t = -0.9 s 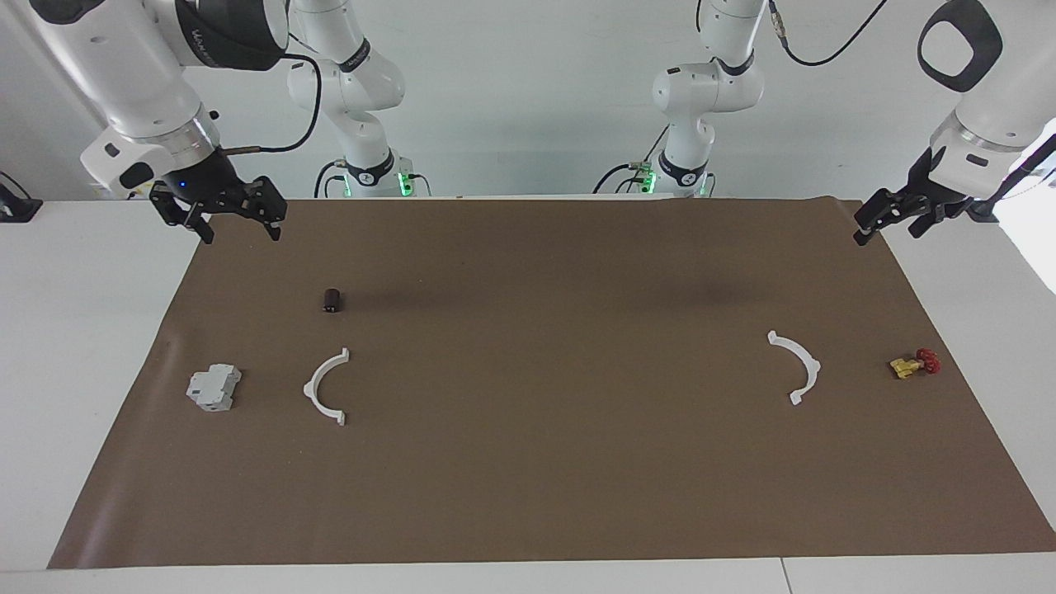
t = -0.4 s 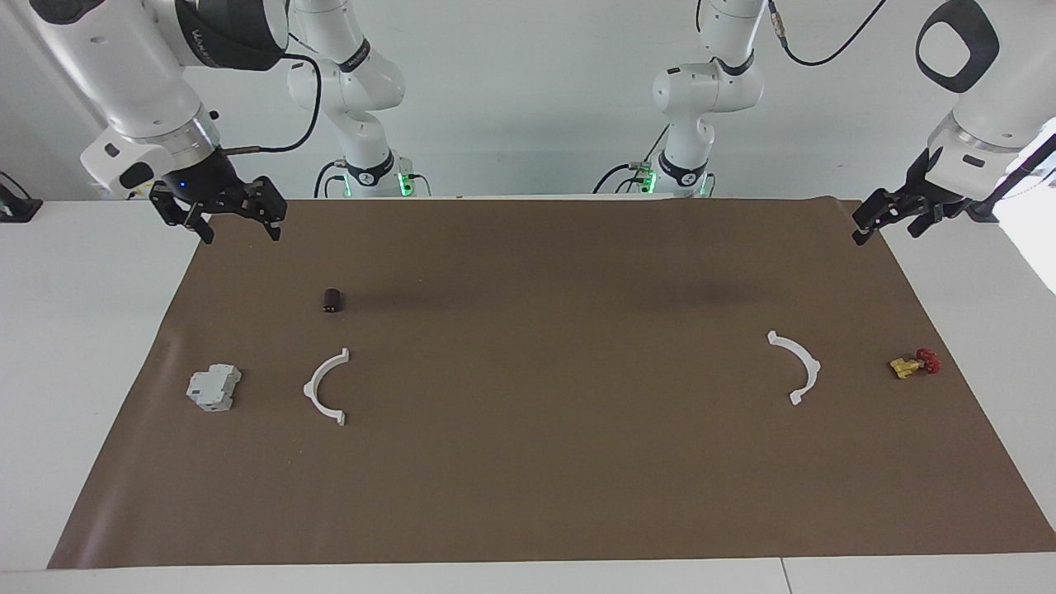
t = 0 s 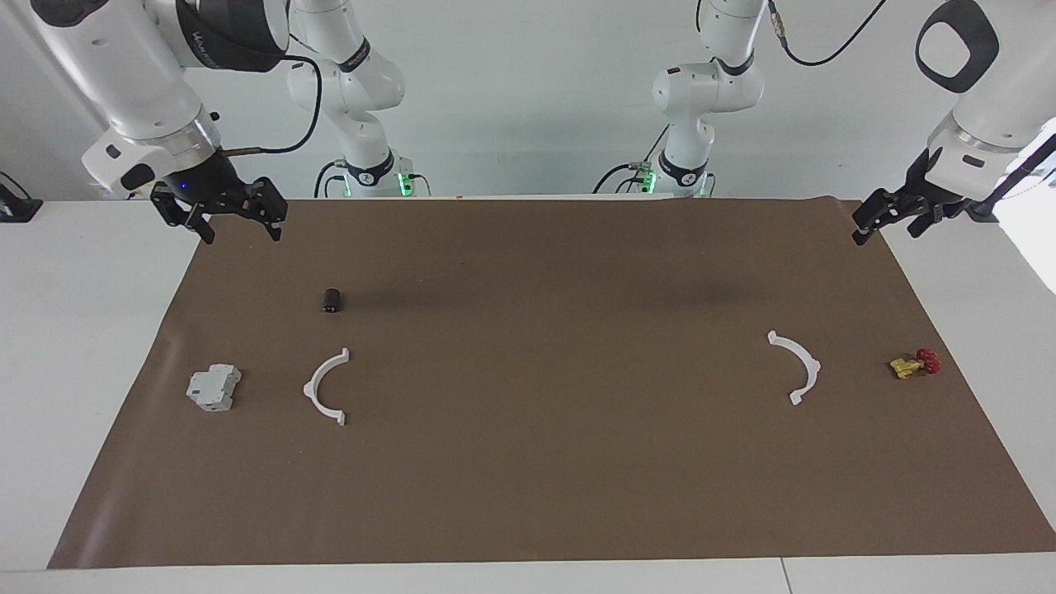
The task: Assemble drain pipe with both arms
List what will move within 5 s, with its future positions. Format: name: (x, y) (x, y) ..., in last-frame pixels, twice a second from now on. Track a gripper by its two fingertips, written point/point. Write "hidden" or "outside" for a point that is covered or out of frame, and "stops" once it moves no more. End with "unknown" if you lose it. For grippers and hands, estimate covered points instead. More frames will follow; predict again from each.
white half-ring pipe clamp: (327, 386) (327, 386) (327, 386) (327, 386) (366, 379) (471, 365) (535, 359) (546, 361) stops
white half-ring pipe clamp: (795, 366) (795, 366) (795, 366) (795, 366) (795, 366) (792, 370) (782, 371) (771, 368) (672, 367) (603, 371) (589, 367)
robot's left gripper: (861, 240)/(914, 232) (858, 240)/(910, 232) (845, 283)/(895, 275) (814, 348)/(859, 341) (798, 372)/(841, 366) (805, 377)/(824, 374) (813, 369)/(822, 368) (778, 370)/(788, 370) (683, 370)/(693, 370) (618, 377)/(628, 377) (602, 374)/(612, 374)
robot's right gripper: (212, 255)/(275, 251) (253, 355)/(309, 349) (290, 393)/(333, 386) (298, 396)/(325, 391) (313, 396)/(324, 393) (468, 361)/(479, 360) (516, 370)/(526, 369) (524, 371)/(535, 369) (469, 374)/(517, 370) (302, 299)/(360, 297) (250, 222)/(310, 221)

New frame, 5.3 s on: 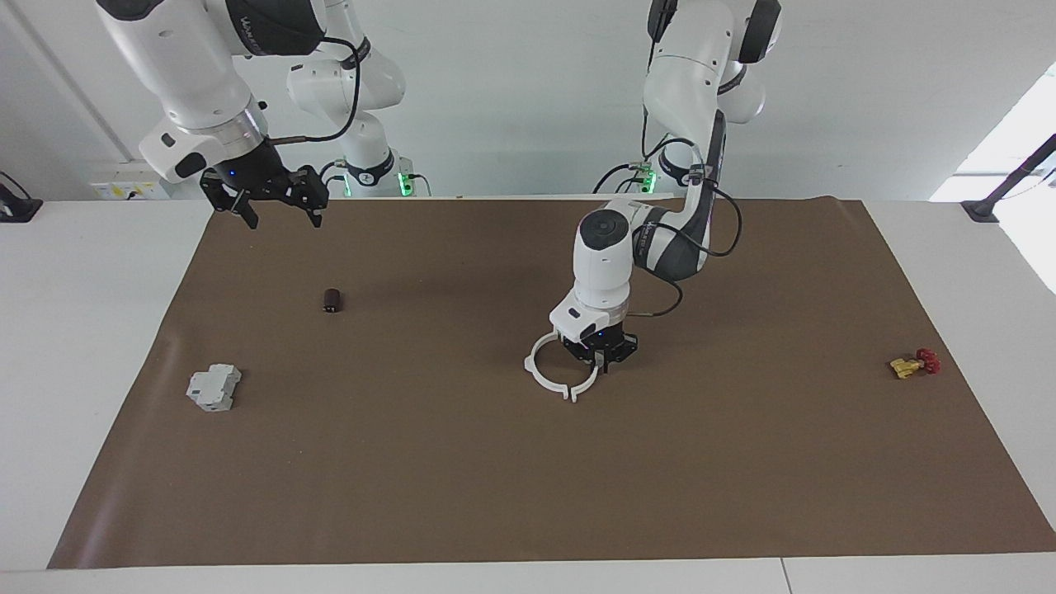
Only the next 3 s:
robot's left gripper: (595, 371)/(604, 371) (590, 368)/(600, 368) (589, 368)/(601, 368) (585, 366)/(631, 366) (657, 359)/(706, 352) (746, 325)/(796, 319) (821, 278)/(873, 273)
robot's right gripper: (256, 224)/(316, 223) (253, 228)/(312, 228) (234, 227)/(293, 229) (223, 228)/(282, 229) stops

